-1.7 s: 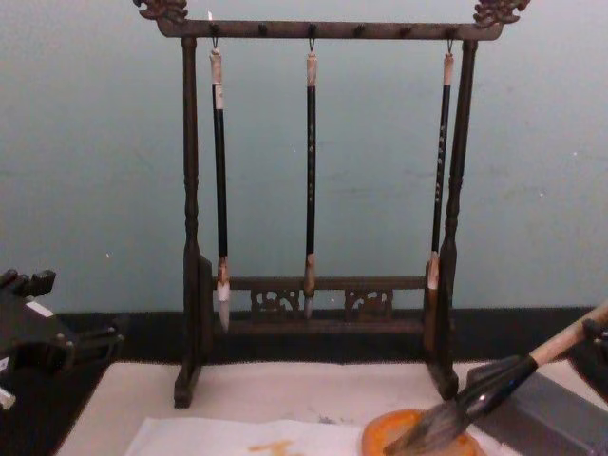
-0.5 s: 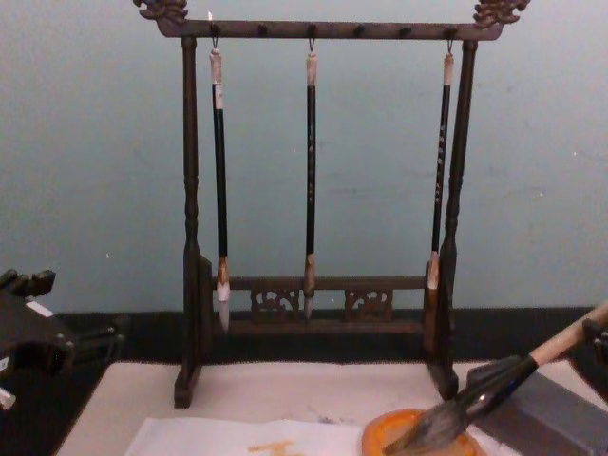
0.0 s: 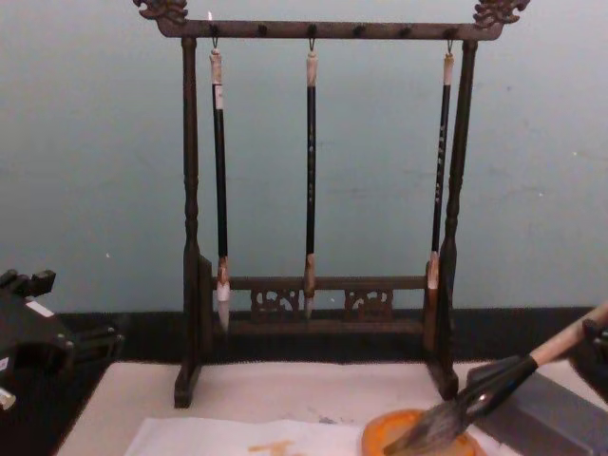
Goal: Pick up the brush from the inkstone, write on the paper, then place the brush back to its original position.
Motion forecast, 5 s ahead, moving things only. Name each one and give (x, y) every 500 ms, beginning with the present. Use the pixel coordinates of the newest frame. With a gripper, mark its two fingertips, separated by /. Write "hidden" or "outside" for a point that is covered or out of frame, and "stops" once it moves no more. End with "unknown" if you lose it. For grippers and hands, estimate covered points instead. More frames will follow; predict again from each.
right gripper: (587, 331)/(606, 309) (587, 331)/(606, 309) (591, 328)/(606, 311) (597, 324)/(606, 316) (592, 314)/(606, 323) (571, 295)/(606, 334) (554, 285)/(589, 338) (547, 292)/(575, 346) (541, 296)/(566, 349) (534, 295)/(560, 348) (532, 296)/(558, 349)

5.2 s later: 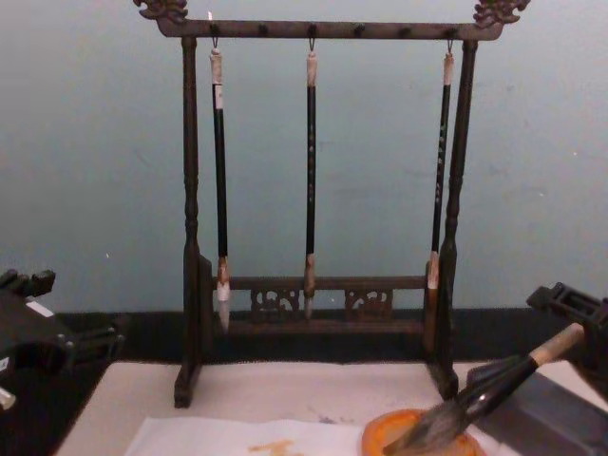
large calligraphy brush: (519, 369) (519, 369) (518, 367) (516, 339) (515, 299) (509, 269) (503, 295) (489, 331) (482, 353) (477, 361) (475, 370)
right gripper: (533, 298)/(559, 350) (547, 311)/(562, 342) (551, 317)/(562, 334) (546, 288)/(558, 304) (542, 242)/(555, 256) (528, 198)/(541, 207) (508, 218)/(522, 221) (488, 252)/(504, 251) (476, 275)/(495, 270) (470, 283)/(489, 277) (467, 291)/(486, 285)

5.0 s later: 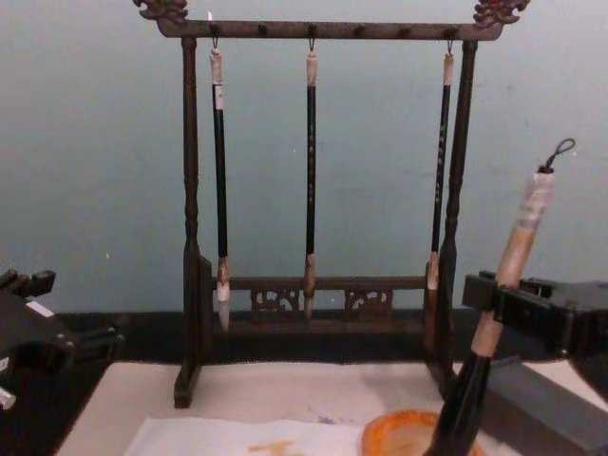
large calligraphy brush: (475, 370) (472, 380) (468, 392) (489, 352) (510, 313) (531, 273) (533, 310) (531, 330) (528, 346) (524, 363) (524, 369)
right gripper: (467, 291)/(486, 285) (464, 297)/(482, 292) (456, 309)/(474, 301) (491, 276)/(507, 276) (526, 242)/(539, 250) (561, 209)/(572, 225) (564, 256)/(576, 272) (564, 280)/(575, 296) (562, 298)/(574, 315) (561, 316)/(572, 334) (561, 323)/(572, 342)

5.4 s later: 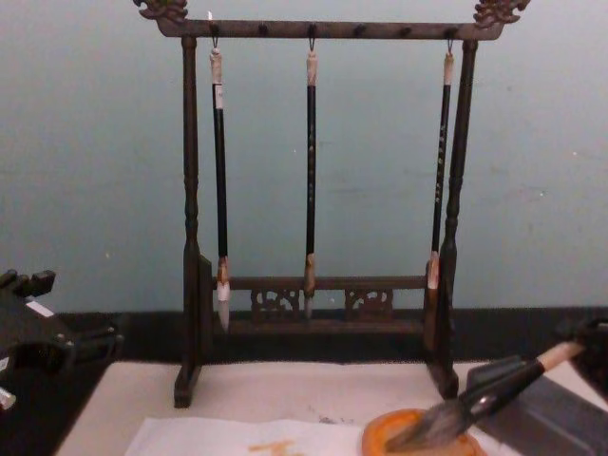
right gripper: (561, 327)/(573, 346) (556, 317)/(572, 353) (552, 308)/(571, 359) (556, 298)/(578, 363) (587, 294)/(606, 358) (566, 291)/(599, 345) (539, 290)/(589, 331) (524, 313)/(587, 327) (510, 335)/(585, 323) (507, 339)/(584, 322) (507, 339)/(584, 322)

